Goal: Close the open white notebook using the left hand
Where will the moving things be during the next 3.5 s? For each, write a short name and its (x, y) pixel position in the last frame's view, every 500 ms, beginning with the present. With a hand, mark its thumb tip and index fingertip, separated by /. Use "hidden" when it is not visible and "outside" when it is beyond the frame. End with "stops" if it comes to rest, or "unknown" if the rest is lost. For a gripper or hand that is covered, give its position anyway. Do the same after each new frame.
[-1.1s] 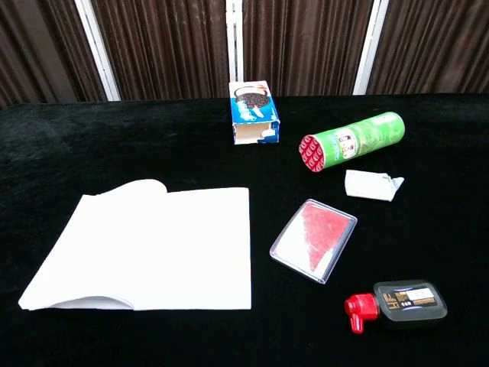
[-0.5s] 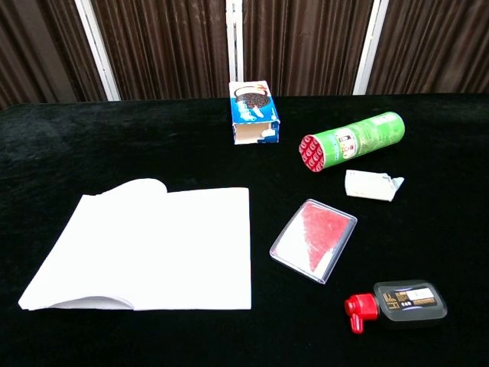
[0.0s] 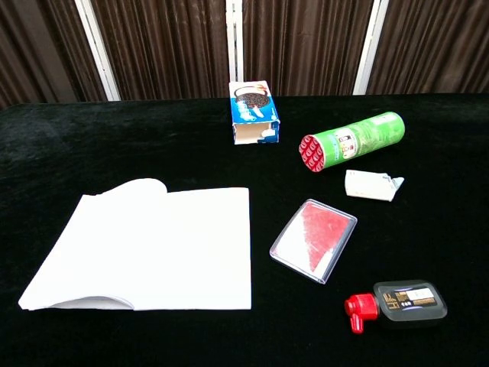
white notebook: (148, 248) (148, 248) (148, 248) (147, 246) (145, 239) (152, 229) (176, 234) (196, 248)
left hand: outside (27, 313)/(79, 209) (46, 311)/(95, 218) (51, 310)/(96, 220) (55, 285)/(97, 205) (72, 244)/(118, 165) (99, 214)/(144, 132) (108, 210)/(146, 130)

